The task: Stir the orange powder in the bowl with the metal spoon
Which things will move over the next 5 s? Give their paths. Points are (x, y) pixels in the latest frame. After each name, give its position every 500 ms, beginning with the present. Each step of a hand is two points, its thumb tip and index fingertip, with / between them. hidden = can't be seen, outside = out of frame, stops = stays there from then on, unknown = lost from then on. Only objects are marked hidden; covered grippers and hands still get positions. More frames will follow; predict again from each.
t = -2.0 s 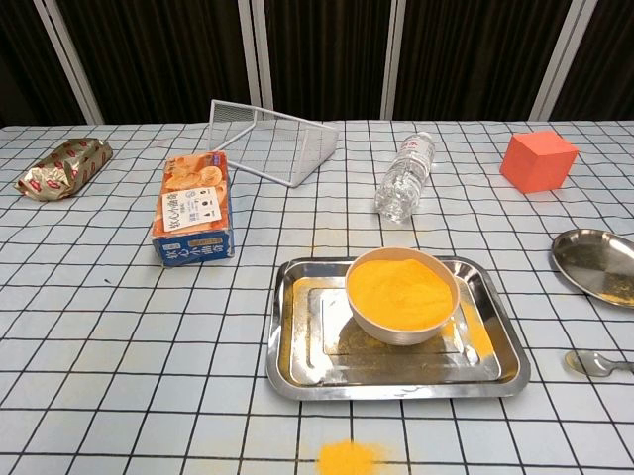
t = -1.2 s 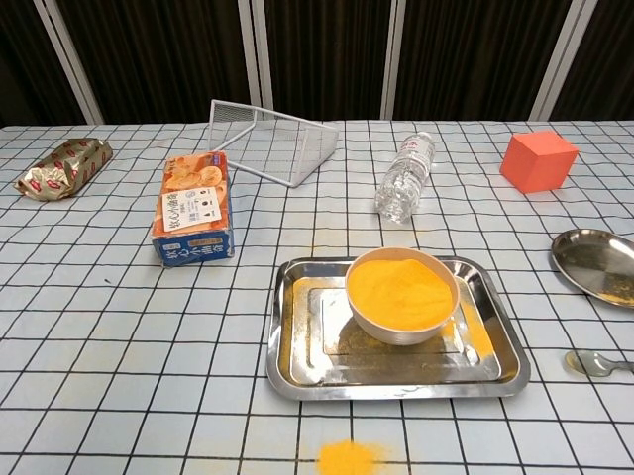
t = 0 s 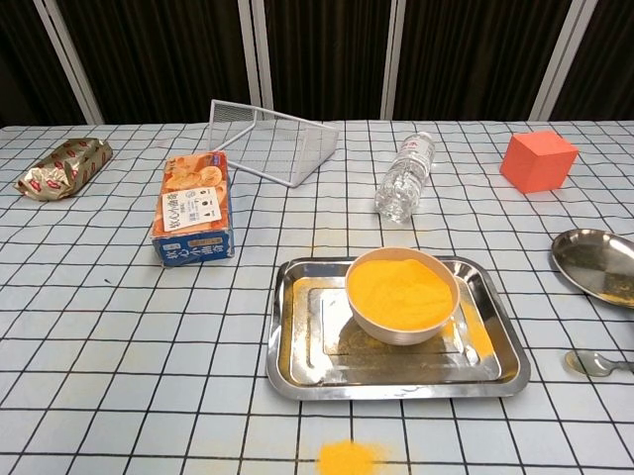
metal spoon: (628, 366) (628, 366) (628, 366) (628, 366) (629, 368) (629, 362) (620, 322) (570, 279) (484, 288) (465, 278) (445, 281)
five-fingered robot hand: outside outside outside outside outside outside (632, 331)/(632, 314) (599, 286)/(593, 270) (504, 293)/(499, 279) (490, 283)/(485, 271) (474, 285)/(462, 262)

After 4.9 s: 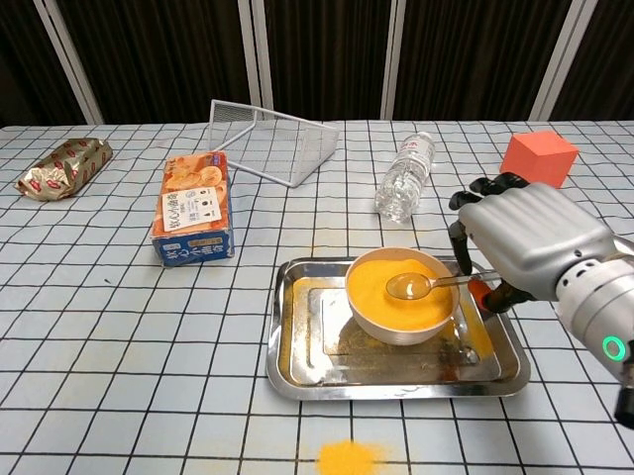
five-fingered robot hand: (473, 285)/(467, 272) (477, 284)/(450, 234) (514, 277)/(477, 216) (515, 285)/(476, 243) (516, 296)/(486, 267) (515, 296)/(474, 234) (513, 276)/(474, 216) (503, 294)/(469, 238) (499, 298)/(465, 242) (505, 284)/(471, 230) (505, 292)/(479, 250)

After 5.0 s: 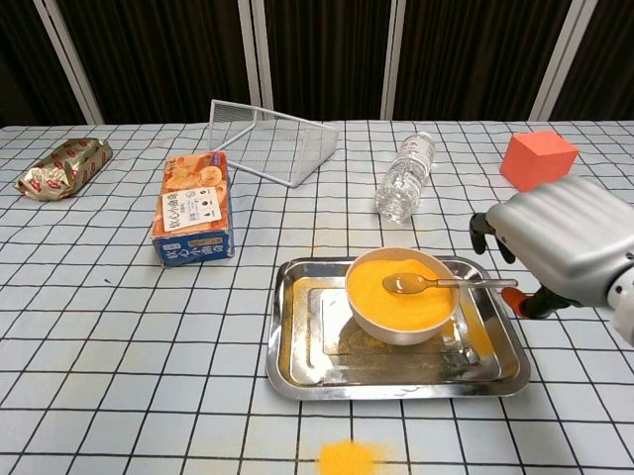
metal spoon: (445, 283) (445, 283) (445, 283) (445, 283) (446, 286) (451, 291) (447, 284) (443, 273) (435, 274) (429, 282) (463, 266)
five-fingered robot hand: (505, 292)/(479, 250) (496, 296)/(478, 263) (489, 299)/(474, 268) (478, 295)/(468, 277) (474, 294)/(470, 280) (475, 290)/(473, 282) (473, 287)/(472, 279) (467, 277)/(465, 268) (461, 280)/(459, 270) (454, 285)/(452, 276) (491, 268)/(489, 259)

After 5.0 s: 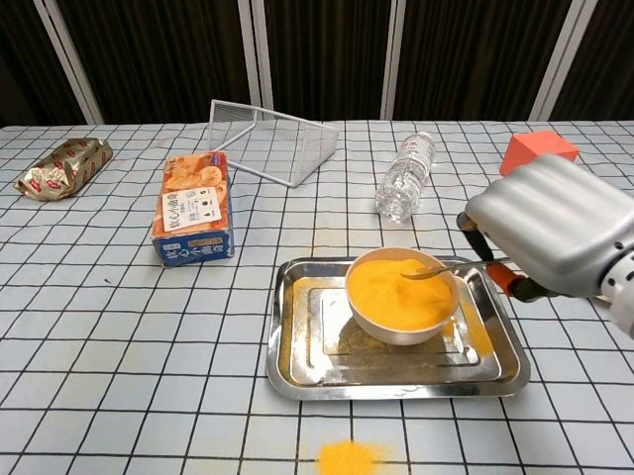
metal spoon: (463, 266) (481, 293) (469, 308) (448, 281) (449, 270) (470, 282) (474, 293) (465, 301) (453, 284) (463, 268) (462, 269)
five-fingered robot hand: (491, 268)/(489, 259) (514, 292)/(511, 283) (489, 311)/(485, 302) (471, 283)/(468, 274) (478, 270)/(475, 260) (503, 281)/(499, 272) (507, 291)/(502, 283) (491, 303)/(486, 294) (477, 286)/(474, 277) (479, 270)/(477, 261) (479, 266)/(476, 257)

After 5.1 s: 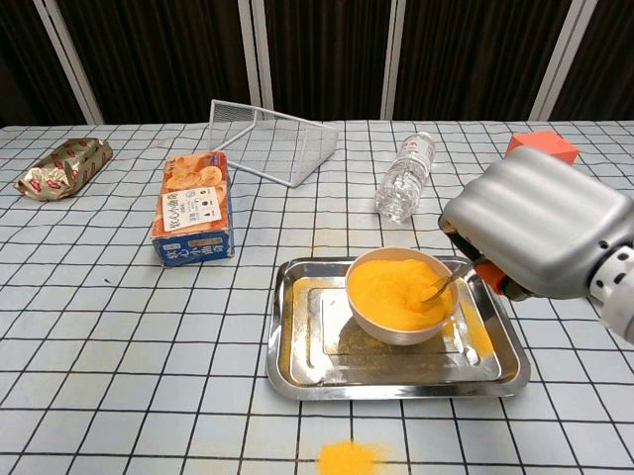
metal spoon: (461, 270) (449, 260) (441, 247) (433, 249) (443, 263) (453, 262) (442, 252) (432, 254) (445, 261) (465, 268) (455, 274)
five-fingered robot hand: (478, 266)/(475, 257) (464, 255)/(461, 247) (454, 243)/(451, 235) (444, 247)/(441, 238) (454, 262)/(451, 253) (467, 258)/(464, 250) (456, 246)/(453, 238) (445, 250)/(441, 241) (459, 259)/(456, 250) (484, 263)/(481, 254) (472, 267)/(469, 258)

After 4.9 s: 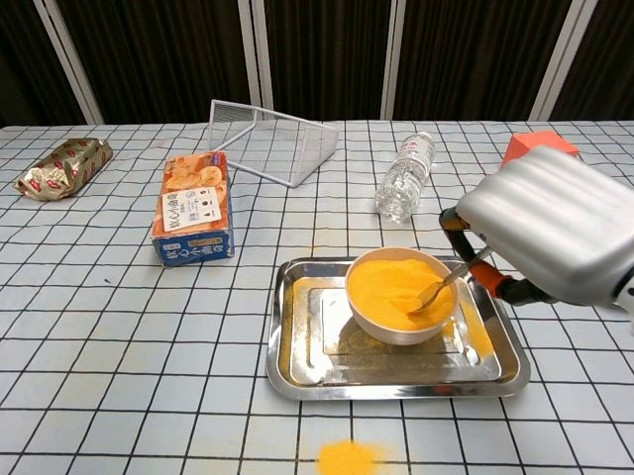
metal spoon: (456, 274) (454, 273) (436, 270) (422, 254) (439, 238) (444, 244) (449, 229) (539, 194) (609, 215) (632, 243) (632, 265)
five-fingered robot hand: (474, 266)/(470, 258) (468, 268)/(465, 259) (446, 267)/(443, 257) (431, 249)/(428, 240) (452, 230)/(447, 221) (457, 236)/(453, 227) (465, 219)/(461, 211) (559, 184)/(556, 174) outside outside outside

